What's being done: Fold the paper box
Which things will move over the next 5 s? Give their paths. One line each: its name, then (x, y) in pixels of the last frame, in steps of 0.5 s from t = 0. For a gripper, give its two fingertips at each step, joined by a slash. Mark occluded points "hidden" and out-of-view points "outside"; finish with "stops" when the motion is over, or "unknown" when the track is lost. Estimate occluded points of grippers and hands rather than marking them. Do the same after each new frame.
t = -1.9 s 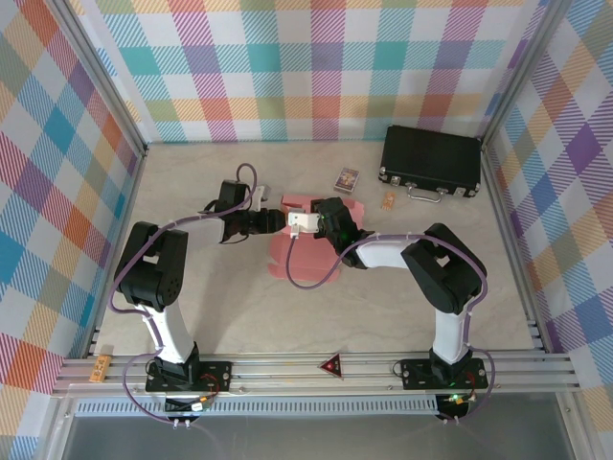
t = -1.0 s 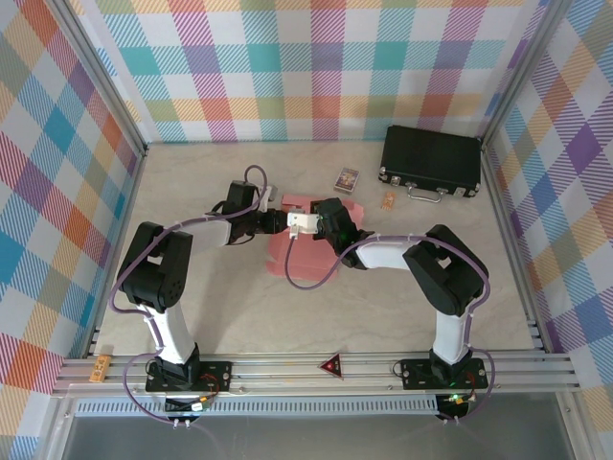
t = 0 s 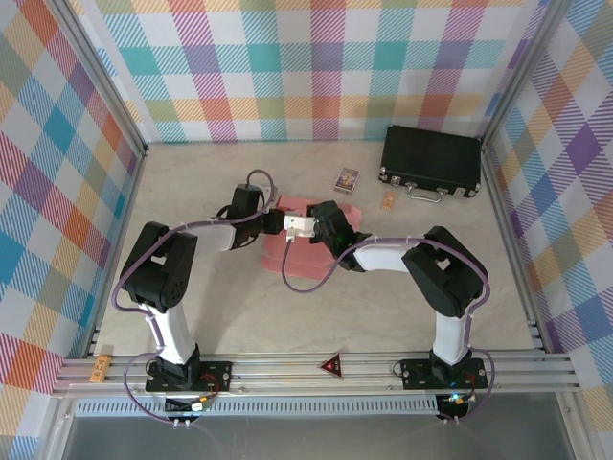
pink paper box: (305, 235) (302, 236) (300, 238) (297, 240) (296, 241) (295, 241) (293, 242) (292, 241) (292, 240) (295, 238) (298, 238)
robot's left gripper: (278, 218)/(284, 218) (280, 217)/(281, 217) (277, 219)/(277, 220) (272, 224)/(272, 224) stops
robot's right gripper: (309, 211)/(309, 210) (306, 214)/(306, 212) (304, 225)/(307, 209) (312, 213)/(324, 189) (361, 206)/(378, 191) (349, 217)/(363, 203) (336, 228)/(345, 216) (330, 232)/(337, 220) (329, 223)/(338, 211) (331, 223)/(342, 210) (334, 222)/(345, 210)

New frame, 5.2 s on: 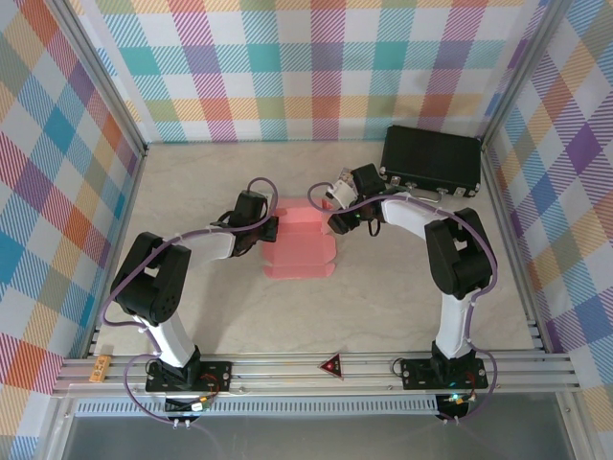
pink paper box: (299, 238) (299, 239) (300, 239) (300, 240) (301, 240) (304, 243) (306, 246) stops
robot's right gripper: (332, 224)/(343, 212) (326, 225)/(336, 214) (319, 222)/(330, 212) (317, 224)/(328, 218) (320, 217)/(329, 213) (326, 216)/(330, 214) (327, 217)/(329, 216) (328, 217)/(330, 216) (328, 217)/(332, 216) (329, 221)/(341, 219) (329, 224)/(338, 222)

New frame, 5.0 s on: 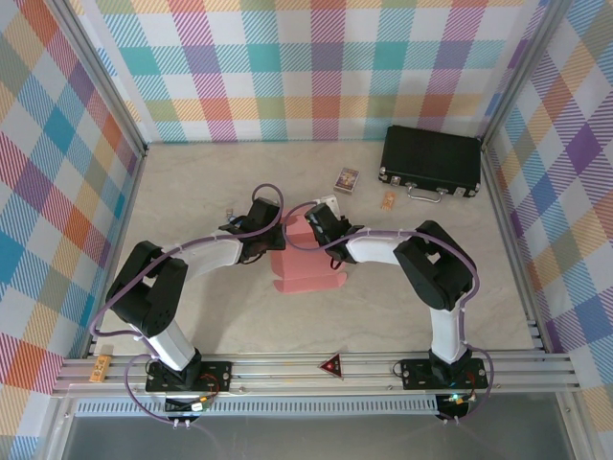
pink paper box: (306, 251) (304, 251) (303, 251) (306, 246) (310, 234) (312, 229) (315, 229) (317, 227) (320, 225) (322, 222) (321, 218)
robot's left gripper: (275, 234)/(275, 234) (273, 235)/(274, 235) (273, 235)/(273, 235) (274, 235)/(274, 235) (278, 231)/(278, 231) (282, 250)/(282, 250) (294, 255)/(294, 255) (298, 255)/(298, 255) (301, 260)/(302, 253) (295, 271)/(302, 241) (257, 244)/(282, 222)
robot's right gripper: (329, 224)/(338, 222) (323, 229)/(337, 225) (320, 233)/(336, 227) (316, 237)/(335, 228) (339, 231)/(360, 224) (352, 232)/(371, 232) (345, 239)/(361, 242) (345, 240)/(353, 242) (348, 237)/(349, 237) (353, 231)/(353, 232) (351, 227)/(352, 227)

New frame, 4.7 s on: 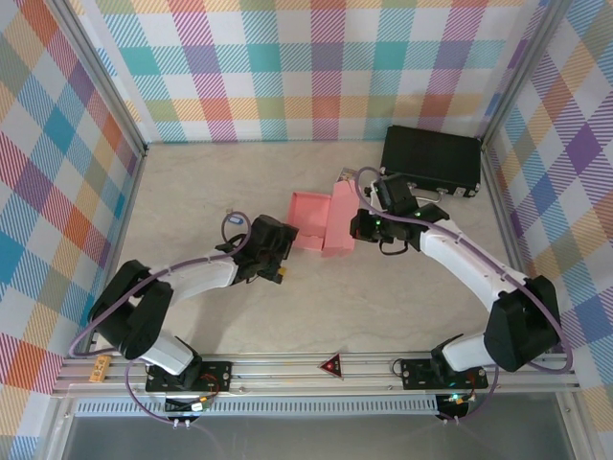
pink paper box: (323, 221) (320, 217) (317, 216) (314, 212) (314, 214) (314, 216) (317, 217) (317, 217) (321, 220) (324, 222) (324, 226)
robot's left gripper: (284, 267)/(295, 236) (249, 227)/(279, 213) (264, 226)/(287, 221) (275, 224)/(290, 220) (281, 226)/(292, 223) (286, 241)/(297, 237) (281, 239)/(298, 233) (264, 188)/(270, 187) (277, 209)/(279, 208) (283, 227)/(285, 226) (290, 250)/(293, 249)
robot's right gripper: (353, 229)/(353, 229) (350, 223)/(350, 223) (348, 221)/(349, 221) (345, 215)/(346, 215) (339, 209)/(345, 210) (334, 204)/(344, 204) (335, 198)/(353, 196) (351, 190)/(371, 187) (368, 247)/(387, 248) (360, 256)/(369, 258) (351, 251)/(359, 252)

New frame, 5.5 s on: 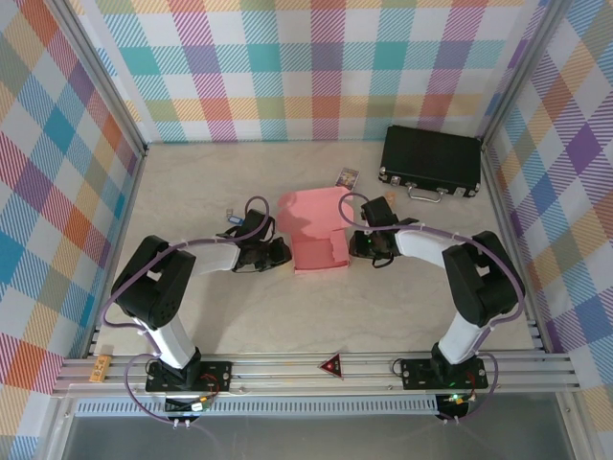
robot's left gripper: (286, 258)/(289, 257) (285, 259)/(287, 258) (285, 259)/(287, 258) (285, 259)/(288, 258) (285, 259)/(288, 258) (286, 259)/(288, 258) (286, 259)/(288, 258) (287, 252)/(290, 251) (264, 243)/(277, 239) (267, 234)/(284, 234) (287, 231)/(291, 231)
robot's right gripper: (353, 250)/(362, 251) (344, 232)/(358, 233) (343, 239)/(353, 241) (341, 242)/(350, 243) (339, 241)/(347, 241) (341, 240)/(346, 240) (342, 243)/(348, 243) (346, 247)/(355, 247) (350, 250)/(358, 250) stops

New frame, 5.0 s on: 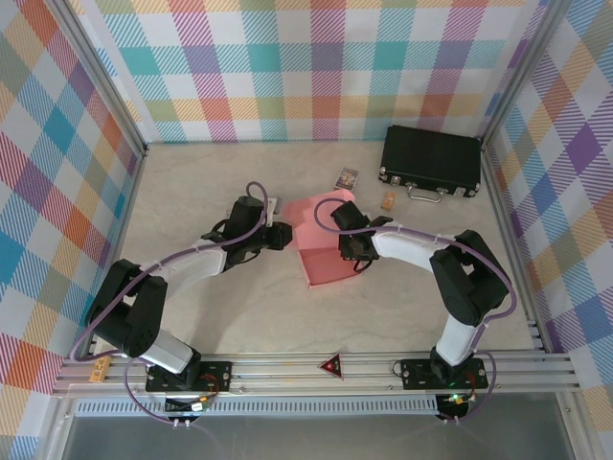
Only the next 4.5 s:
robot's left gripper: (287, 231)/(291, 232) (290, 225)/(290, 225) (290, 222)/(290, 222) (288, 223)/(288, 223) (287, 223)/(287, 223) (287, 223)/(287, 223) (287, 222)/(288, 222) (288, 221)/(288, 221) stops

